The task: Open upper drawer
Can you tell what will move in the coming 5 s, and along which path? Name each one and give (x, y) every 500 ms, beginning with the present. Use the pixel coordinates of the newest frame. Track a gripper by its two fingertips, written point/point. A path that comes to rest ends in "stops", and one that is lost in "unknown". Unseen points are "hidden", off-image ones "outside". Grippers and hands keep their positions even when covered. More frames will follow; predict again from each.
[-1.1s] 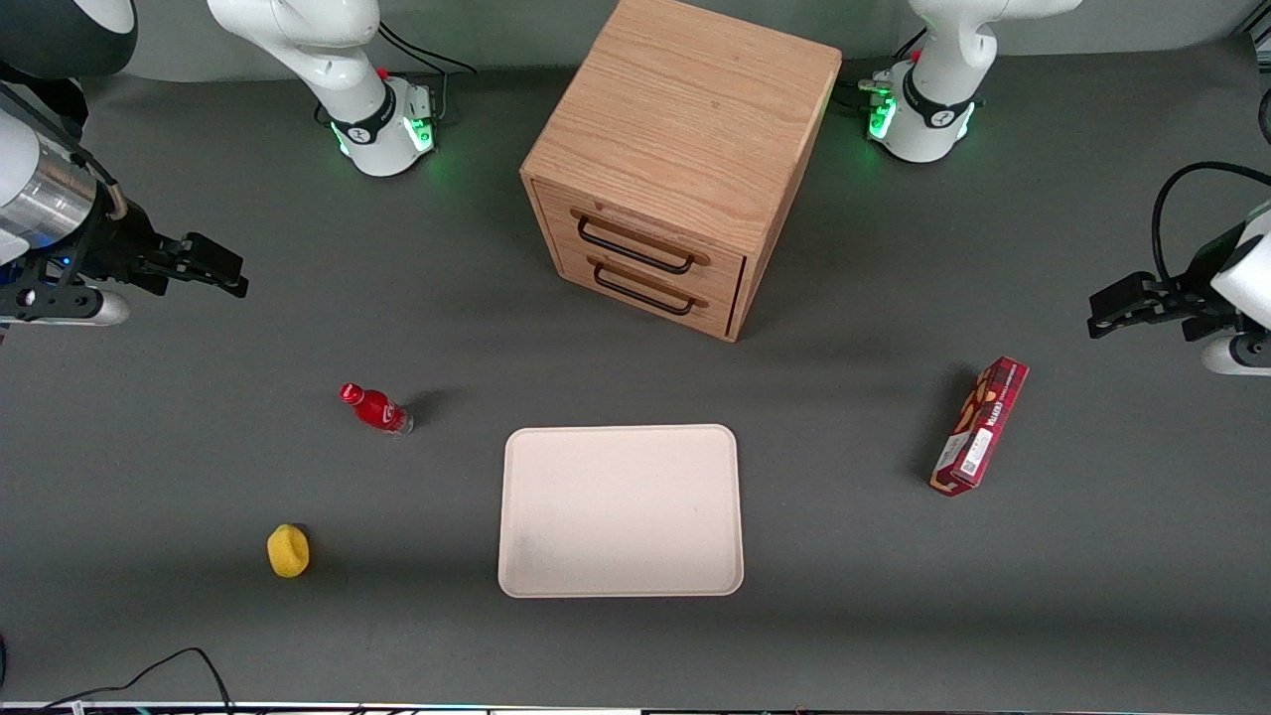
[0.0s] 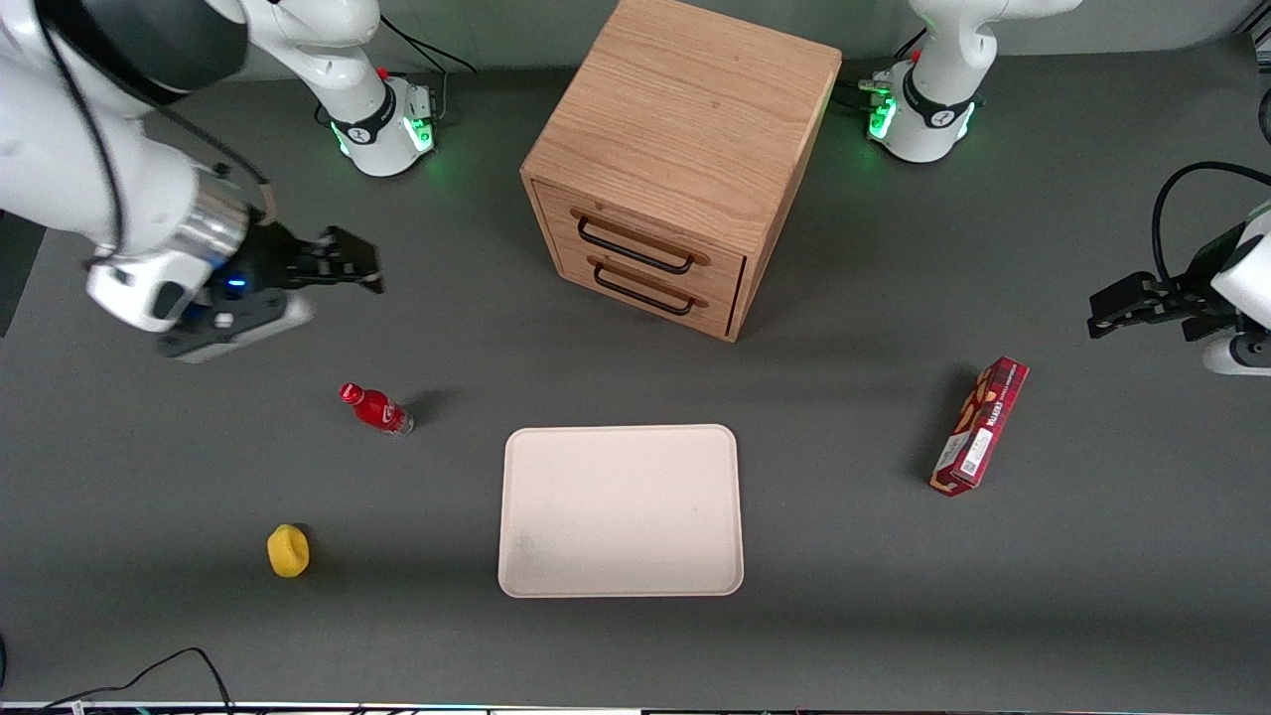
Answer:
wooden upper drawer with black handle: (669, 163) (669, 163) (669, 163) (669, 163) (669, 163) (667, 167) (656, 191) (635, 238) (617, 278) (606, 300) (606, 300)
gripper: (307, 313)/(376, 287) (507, 304)/(558, 254) (590, 318)/(623, 260) (605, 307)/(632, 250) (610, 299)/(635, 241) (611, 313)/(635, 257) (588, 348)/(608, 291) (552, 388)/(578, 330) (521, 425)/(552, 368) (511, 438)/(547, 381) (405, 446)/(465, 403)

